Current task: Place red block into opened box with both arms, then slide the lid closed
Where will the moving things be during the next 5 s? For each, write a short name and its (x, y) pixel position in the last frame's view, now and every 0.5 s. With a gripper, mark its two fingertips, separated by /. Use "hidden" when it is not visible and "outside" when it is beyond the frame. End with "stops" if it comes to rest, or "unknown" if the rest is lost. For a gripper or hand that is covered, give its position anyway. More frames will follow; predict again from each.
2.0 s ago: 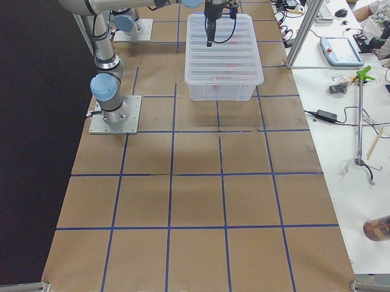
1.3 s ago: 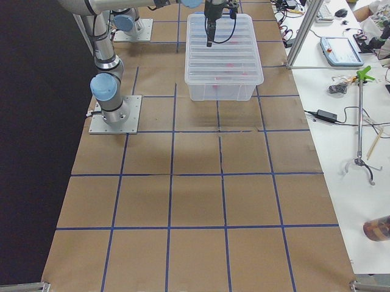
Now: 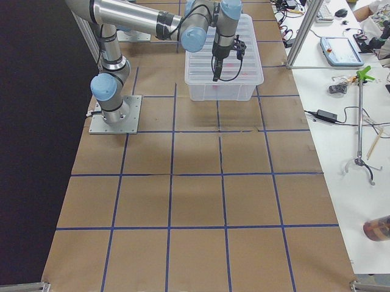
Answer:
clear ribbed box lid: (222, 48) (222, 48) (223, 51) (223, 54) (223, 60) (224, 67) (224, 74) stops
robot's left gripper: outside outside outside outside outside outside outside (220, 8)/(208, 8) (222, 21)/(210, 20) (219, 24)/(211, 24) (217, 18)/(213, 18)
robot's right gripper: (216, 68)/(215, 81) (214, 77)/(214, 90) (214, 82)/(214, 94) (215, 89)/(216, 102) (216, 96)/(217, 109) (216, 105)/(218, 119) (215, 115)/(217, 129) (214, 117)/(216, 132) (216, 103)/(216, 117) (218, 66)/(216, 80) (215, 40)/(211, 52)

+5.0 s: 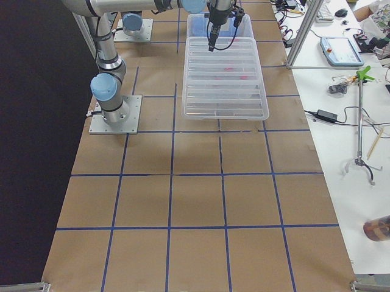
red block: hidden (219, 25) (219, 26) (219, 26) hidden hidden hidden hidden hidden hidden (218, 44)
robot's left gripper: (217, 17)/(213, 16) (215, 0)/(210, 0) (217, 6)/(212, 7) (220, 24)/(215, 25) (219, 40)/(215, 41) (222, 42)/(213, 43) (222, 25)/(208, 24) (218, 5)/(204, 6) outside outside outside
robot's right gripper: (215, 39)/(211, 51) (213, 36)/(208, 47) (212, 36)/(208, 47) (212, 36)/(208, 48) (212, 37)/(208, 48) (212, 37)/(208, 48) (213, 38)/(209, 50) (218, 56)/(216, 70) (220, 97)/(220, 113) (217, 128)/(217, 144) (214, 127)/(213, 143)

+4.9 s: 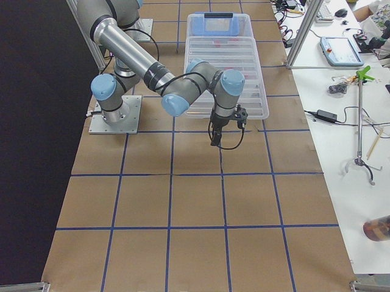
clear ribbed box lid: (224, 77) (224, 77) (224, 74) (224, 70) (224, 66) (224, 62) (224, 57) (223, 53) (223, 50) stops
robot's right gripper: (214, 128)/(213, 145) (215, 122)/(213, 138) (214, 117)/(213, 133) (215, 114)/(214, 129) (215, 110)/(214, 124) (216, 103)/(215, 118) (216, 97)/(214, 111) (216, 92)/(215, 105) (216, 87)/(215, 100) (217, 85)/(216, 98) (220, 75)/(219, 88)

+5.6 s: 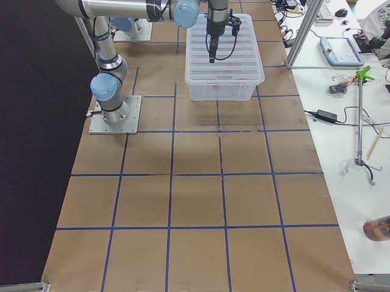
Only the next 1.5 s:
robot's right gripper: (213, 50)/(211, 62) (209, 41)/(207, 52) stops

